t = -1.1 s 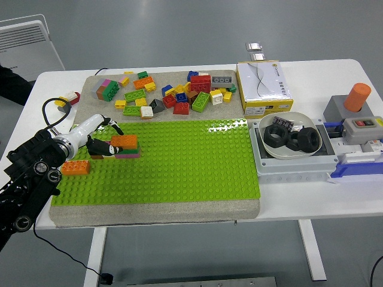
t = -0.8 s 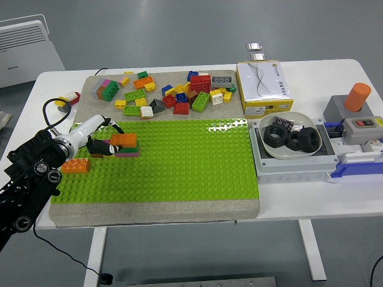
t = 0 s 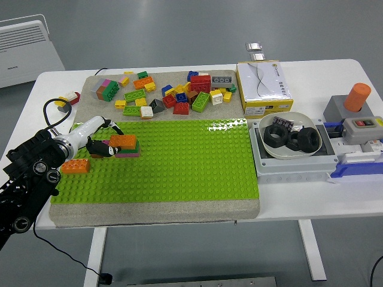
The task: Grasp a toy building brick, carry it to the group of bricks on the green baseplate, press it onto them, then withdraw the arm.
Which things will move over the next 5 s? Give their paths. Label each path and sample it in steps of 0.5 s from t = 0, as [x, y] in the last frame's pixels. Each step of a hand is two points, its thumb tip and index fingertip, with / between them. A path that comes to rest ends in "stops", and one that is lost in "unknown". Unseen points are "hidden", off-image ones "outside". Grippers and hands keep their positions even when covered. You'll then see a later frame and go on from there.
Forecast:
white and black robot hand: [120, 149]/[123, 134] [121, 149]/[123, 134] [121, 151]/[124, 133] [116, 149]/[118, 127] [129, 145]/[119, 124] [140, 145]/[124, 129] [141, 149]/[125, 135] [139, 149]/[123, 136] [139, 151]/[123, 139] stops

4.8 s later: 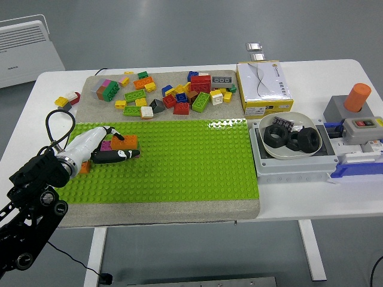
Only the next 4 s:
white and black robot hand: [139, 152]/[124, 139] [139, 154]/[124, 141] [137, 148]/[121, 134] [111, 137]/[97, 121] [79, 139]/[78, 126] [82, 146]/[83, 133] [73, 158]/[75, 145] [71, 167]/[74, 153] [70, 170]/[73, 153]

